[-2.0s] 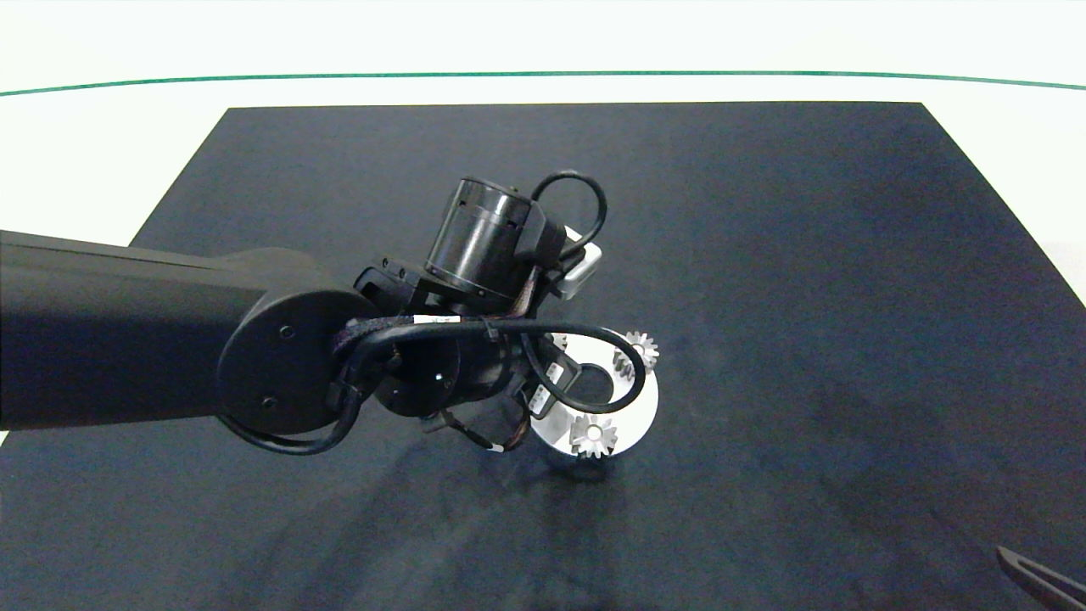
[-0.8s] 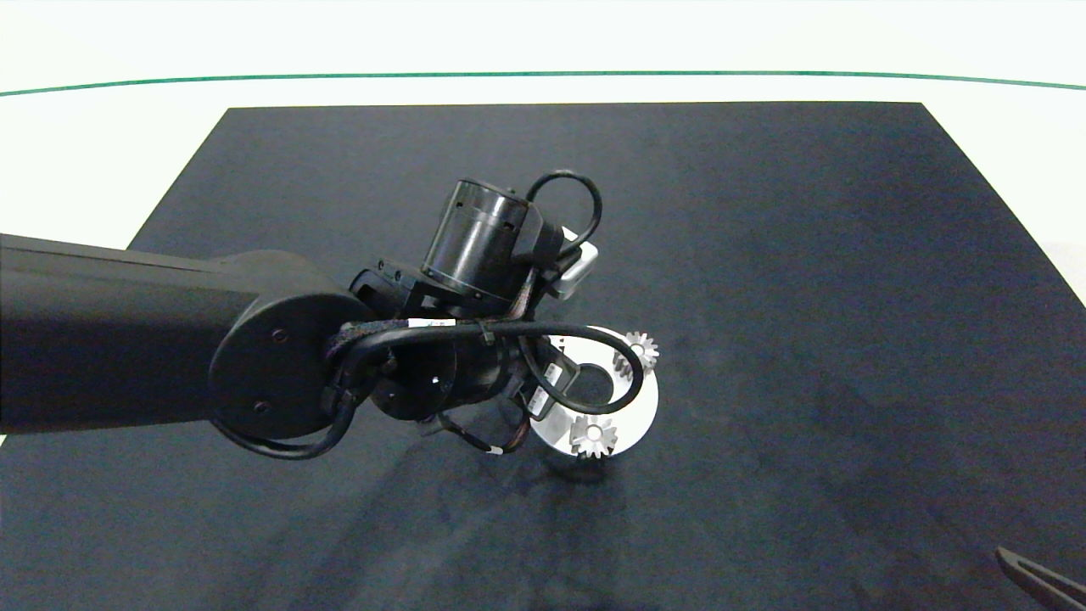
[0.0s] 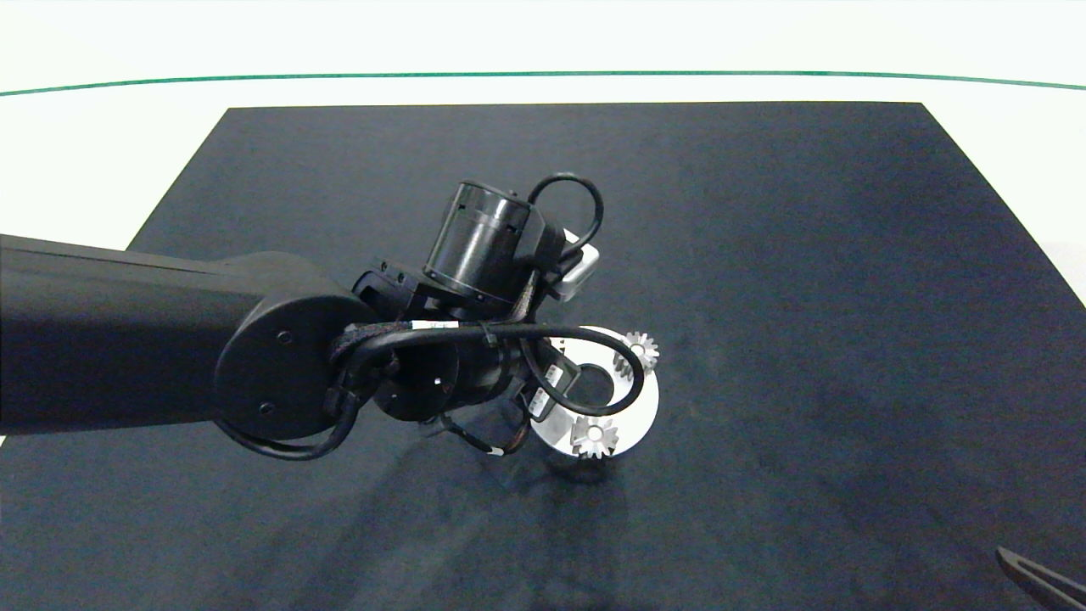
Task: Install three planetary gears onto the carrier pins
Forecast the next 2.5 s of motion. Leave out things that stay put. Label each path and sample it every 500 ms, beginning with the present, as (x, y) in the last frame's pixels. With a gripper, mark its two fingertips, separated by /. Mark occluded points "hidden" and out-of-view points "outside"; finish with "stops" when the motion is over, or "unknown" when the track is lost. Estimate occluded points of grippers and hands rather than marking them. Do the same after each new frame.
robot's left gripper: (539, 348)/(539, 348) (539, 348)/(539, 348) (525, 336)/(554, 360) (503, 321)/(577, 380) (489, 306)/(566, 364) (329, 294)/(422, 344)

